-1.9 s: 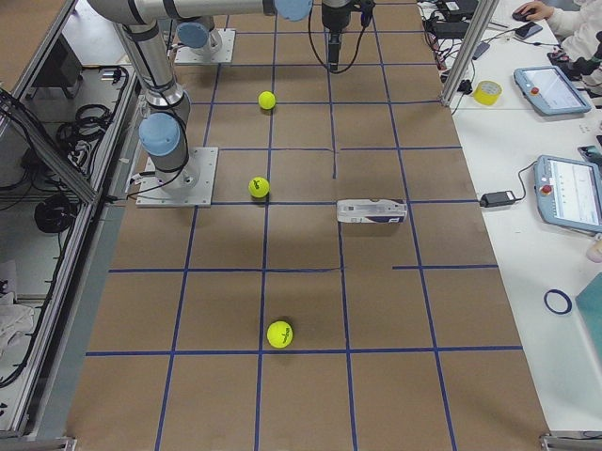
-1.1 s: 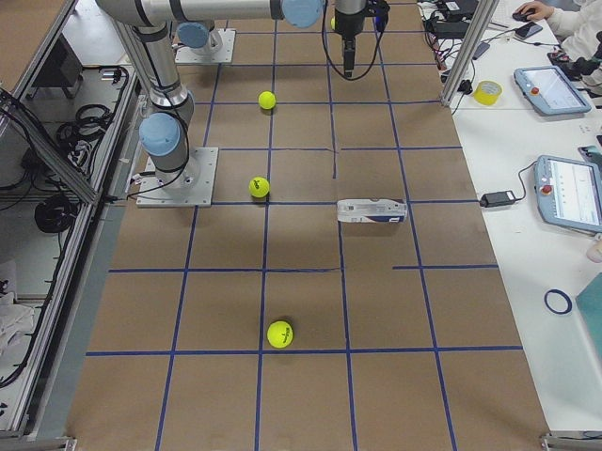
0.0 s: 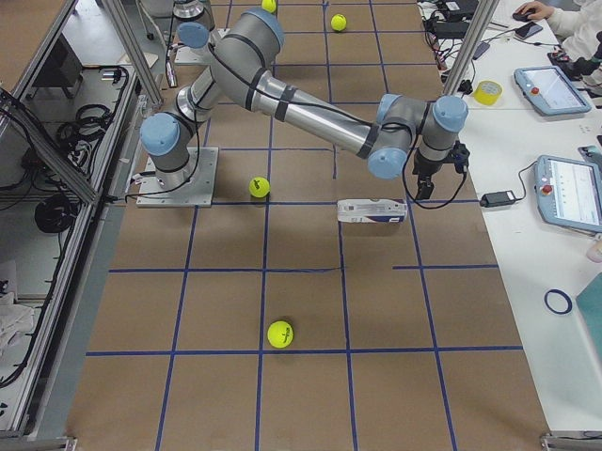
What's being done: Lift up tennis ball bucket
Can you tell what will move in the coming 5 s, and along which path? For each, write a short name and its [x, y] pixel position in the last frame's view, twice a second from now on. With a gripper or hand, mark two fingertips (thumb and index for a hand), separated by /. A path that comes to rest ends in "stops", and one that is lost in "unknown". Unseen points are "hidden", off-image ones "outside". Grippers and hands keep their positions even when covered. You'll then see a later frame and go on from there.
clear tennis ball can with white label: [372, 211] [372, 211] [372, 211] [372, 211] [373, 207] [378, 196] [373, 165] [367, 133] [362, 113] [359, 106] [356, 99]
person's hand: [524, 18]/[515, 12] [524, 18]/[515, 12] [524, 18]/[515, 12] [524, 18]/[515, 12] [524, 18]/[515, 12] [524, 18]/[515, 12] [524, 18]/[515, 12] [524, 18]/[515, 12] [525, 21]/[515, 14] [527, 26]/[515, 19] [529, 32]/[515, 23]
robot's right gripper: [416, 176]/[418, 200] [409, 195]/[410, 218] [401, 199]/[401, 222] [396, 200]/[397, 223] [399, 203]/[402, 221] [405, 181]/[410, 200] [392, 143]/[404, 158] [373, 106]/[390, 115] [363, 89]/[381, 93] [352, 84]/[370, 84] [344, 79]/[361, 78]

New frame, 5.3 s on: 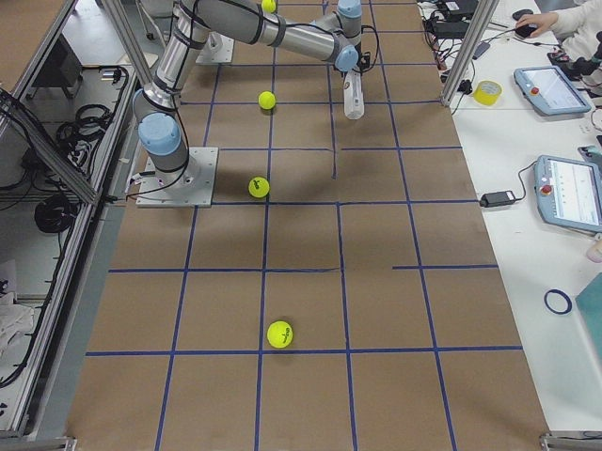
person's hand: [530, 35]/[515, 25] [540, 39]/[533, 34] [551, 43]/[551, 43] [559, 46]/[564, 50] stops
robot's left gripper: outside outside outside outside outside outside/[332, 7] [345, 30]/[345, 36] [352, 55]/[354, 56] [349, 70]/[353, 65] [349, 75]/[354, 69] [350, 75]/[354, 70]
robot's right gripper: [343, 75]/[360, 74] [338, 69]/[359, 68] [343, 70]/[364, 72] [353, 73]/[375, 79] [345, 58]/[365, 70] [337, 43]/[350, 61] [331, 42]/[335, 62] [328, 40]/[333, 58] [325, 45]/[331, 64] stops

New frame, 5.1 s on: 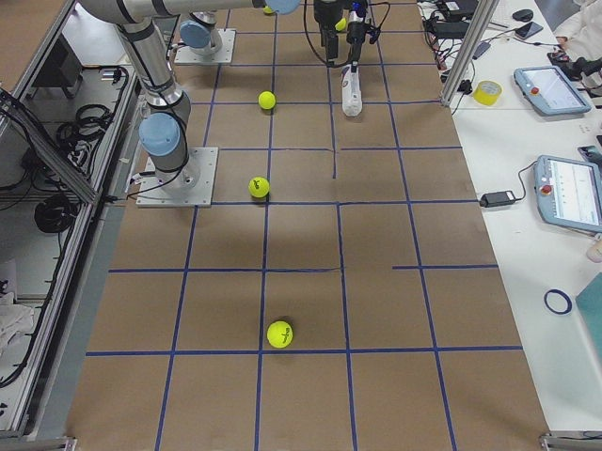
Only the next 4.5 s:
clear tennis ball can with white label: [352, 91] [357, 78] [363, 65] [364, 59] [361, 60] stops
robot's left gripper: [351, 74]/[354, 70] [356, 63]/[357, 62] [366, 41]/[367, 41] [369, 39]/[370, 40] [362, 44]/[362, 45] [358, 51]/[357, 52] [358, 41]/[357, 51] [347, 1]/[345, 14] outside outside

